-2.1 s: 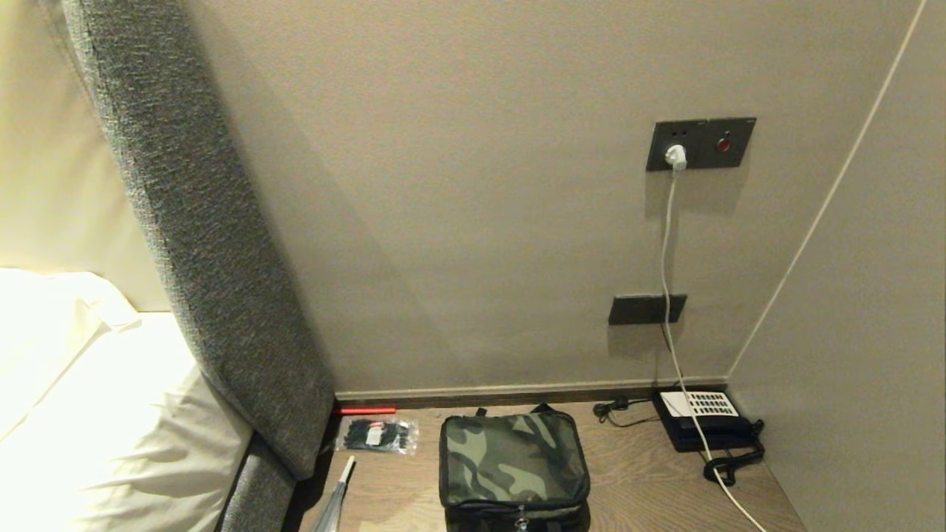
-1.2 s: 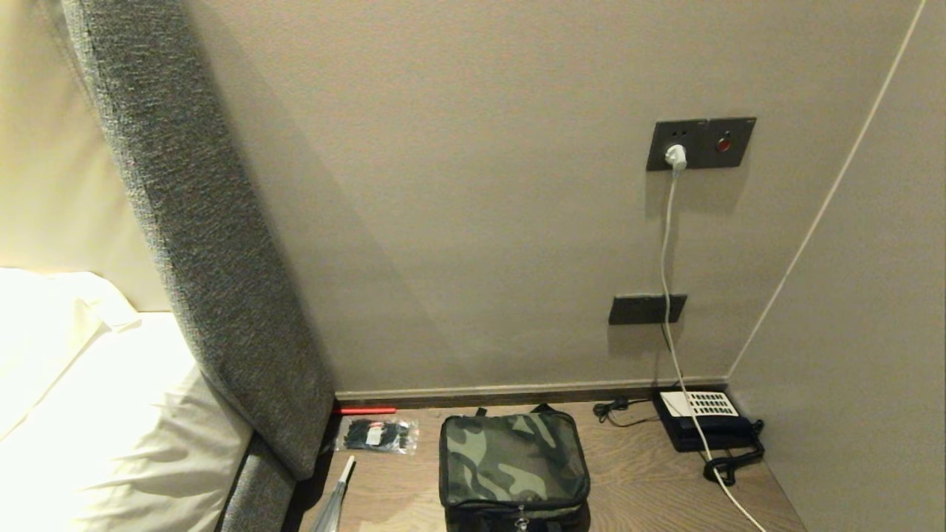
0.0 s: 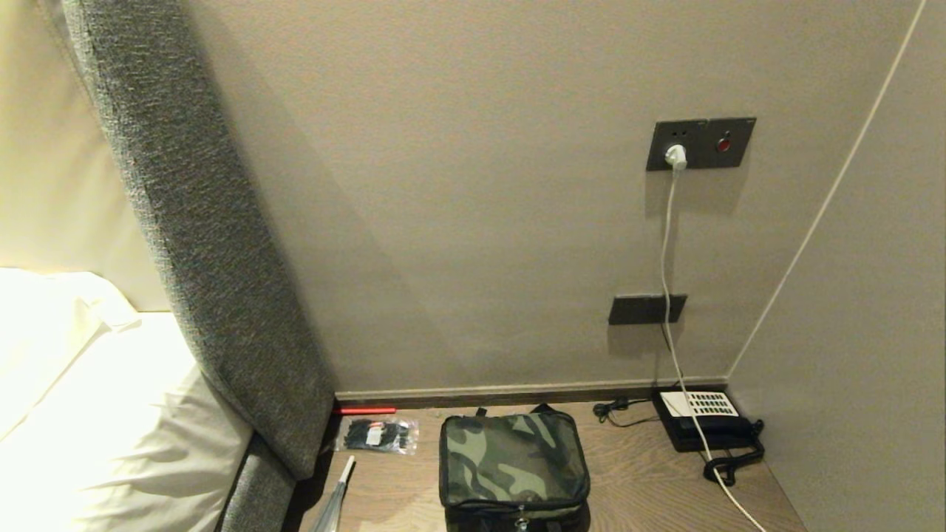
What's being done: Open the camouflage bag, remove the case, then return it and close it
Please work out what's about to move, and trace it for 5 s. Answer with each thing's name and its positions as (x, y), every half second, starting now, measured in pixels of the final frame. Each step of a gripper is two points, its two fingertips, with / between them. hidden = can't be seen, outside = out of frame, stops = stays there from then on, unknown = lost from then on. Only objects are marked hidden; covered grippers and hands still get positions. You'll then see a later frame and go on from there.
camouflage bag: (514, 471) (514, 471) (514, 457) (514, 437) (514, 419) (515, 401) (516, 382) (519, 366) (520, 352) (522, 341) (522, 332)

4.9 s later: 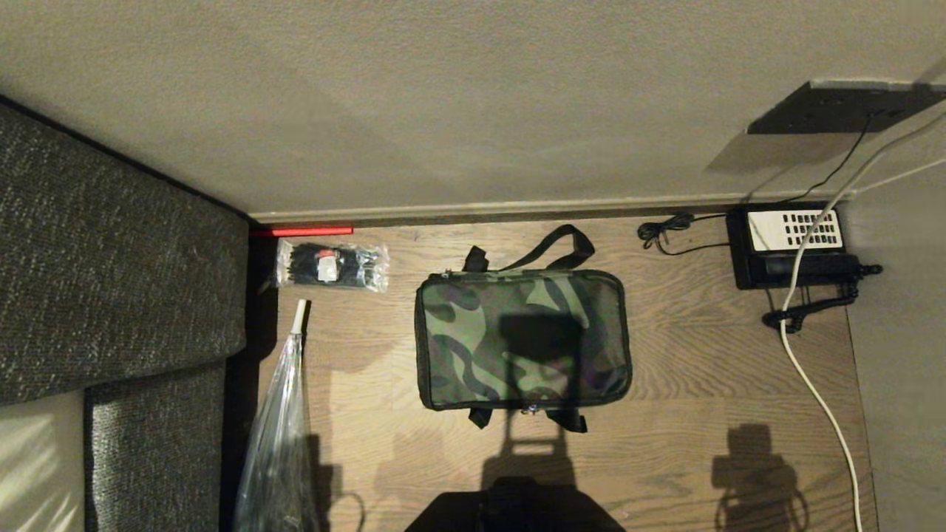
camouflage bag: (522, 338) (522, 315) stops
robot's right gripper: outside outside outside outside outside (889, 373)/(891, 373) (661, 367)/(662, 366) (581, 416)/(590, 411) (529, 405)/(564, 388) (509, 395)/(557, 382) (497, 384)/(547, 368)

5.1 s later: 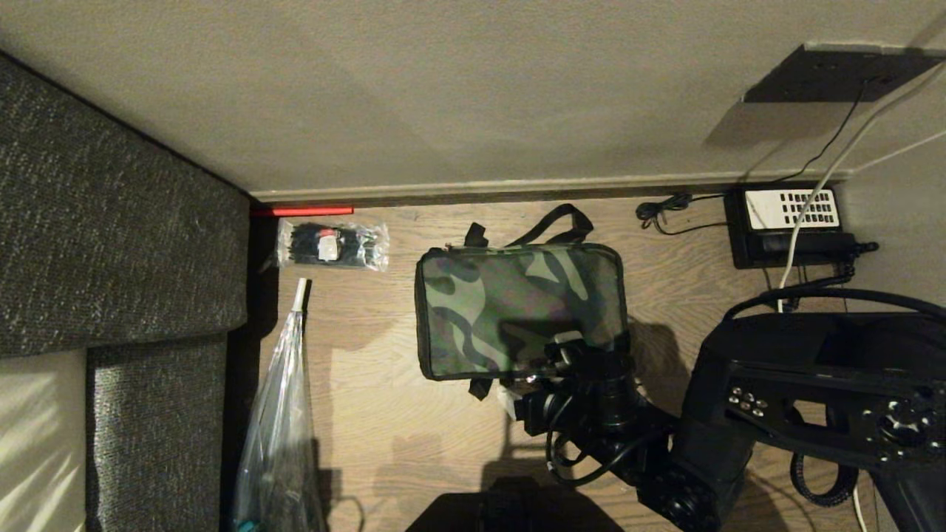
robot's right gripper: (496, 383)/(547, 368) (492, 381)/(543, 366) (501, 374)/(527, 366) (518, 378)/(520, 377) (532, 391)/(533, 390) (537, 386)/(539, 386) (522, 395)/(554, 377) (511, 398)/(555, 375) (521, 388)/(543, 377) (538, 386)/(540, 385) (559, 374)/(560, 373)

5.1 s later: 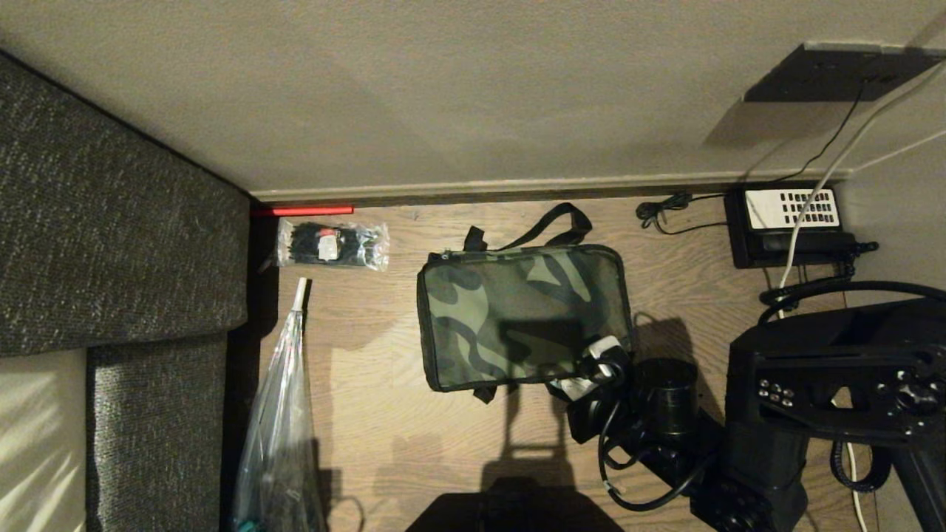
robot's right gripper: (565, 372)/(567, 371) (587, 373)/(589, 372) (606, 372)/(608, 371) (623, 364)/(625, 363) (633, 360)/(634, 359) (651, 352)/(653, 352) (643, 339)/(645, 338) (641, 336)/(643, 335) (638, 326)/(640, 325) (636, 316)/(638, 315) (635, 303)/(637, 303)

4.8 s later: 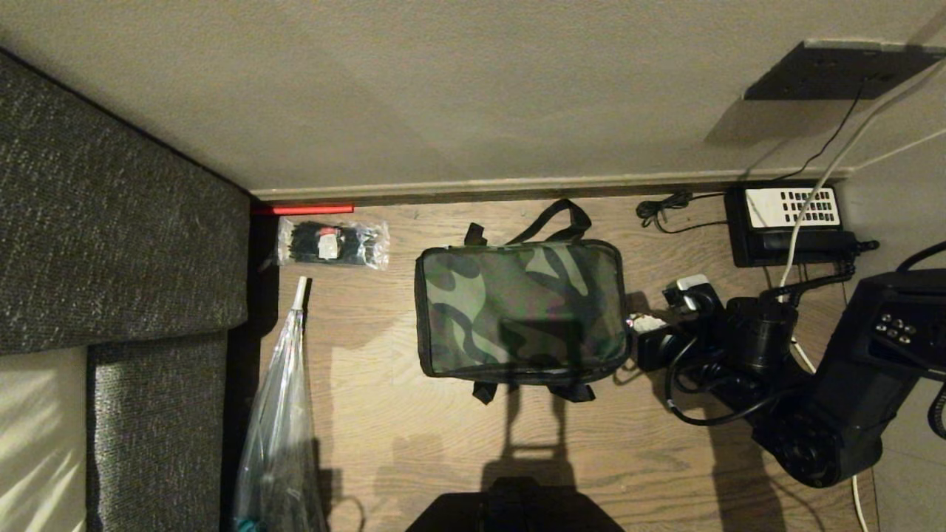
robot's right gripper: (635, 309)/(637, 309) (635, 294)/(637, 294) (631, 278)/(633, 278) (627, 265)/(628, 265) (625, 257)/(627, 256) (633, 252)/(635, 251) (632, 260)/(634, 260) (632, 255)/(634, 255) (631, 240)/(633, 240) (628, 229)/(629, 229) (623, 231)/(624, 231)

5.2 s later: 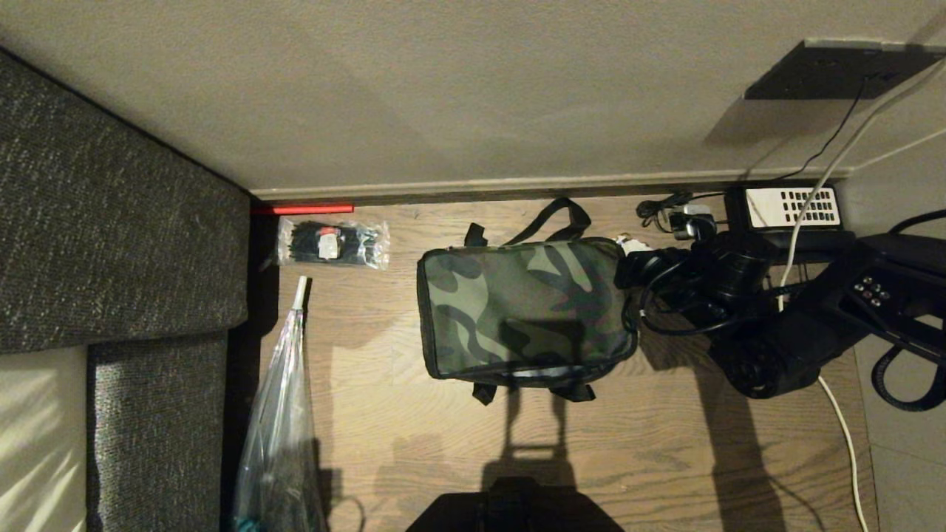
camouflage bag: (528, 312) (527, 308) (522, 309) (519, 312) (520, 312) (520, 310) (517, 309) (513, 305) (512, 298) (514, 282) (511, 256)
robot's right gripper: (624, 229)/(625, 229) (624, 213)/(626, 213) (616, 228)/(633, 227) (615, 263)/(654, 256) (638, 262)/(682, 260) (620, 320)/(664, 333) (585, 310)/(627, 325) (549, 287)/(590, 308) (566, 218)/(596, 266) (593, 125)/(609, 190) (623, 91)/(635, 157)

